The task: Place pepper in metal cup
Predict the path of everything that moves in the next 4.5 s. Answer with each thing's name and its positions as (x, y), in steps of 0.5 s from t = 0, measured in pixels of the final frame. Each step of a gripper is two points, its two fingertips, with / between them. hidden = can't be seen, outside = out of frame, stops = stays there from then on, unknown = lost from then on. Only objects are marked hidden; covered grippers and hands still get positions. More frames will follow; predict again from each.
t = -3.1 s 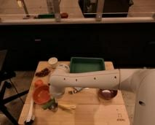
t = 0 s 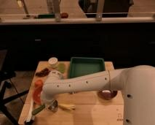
green pepper: (39, 109) (39, 110) (39, 109) (40, 108) (41, 107) (43, 107) (45, 106) (47, 106) (47, 106) (48, 106)
robot's right gripper: (44, 106)/(43, 105) (44, 107)/(42, 105) (45, 107)/(42, 104) (44, 105)/(44, 104) (46, 103)/(45, 102) (48, 103)/(47, 102) (51, 103)/(51, 102) (53, 103)/(52, 102) (53, 103)/(52, 101) (57, 109)/(50, 97)

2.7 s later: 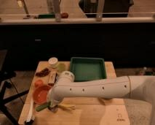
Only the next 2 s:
green pepper: (43, 107) (46, 106) (47, 106) stops
robot's right gripper: (49, 103)/(48, 102) (52, 103)/(52, 102) (53, 103)/(52, 102) (55, 105)/(51, 100) (59, 111)/(50, 95)

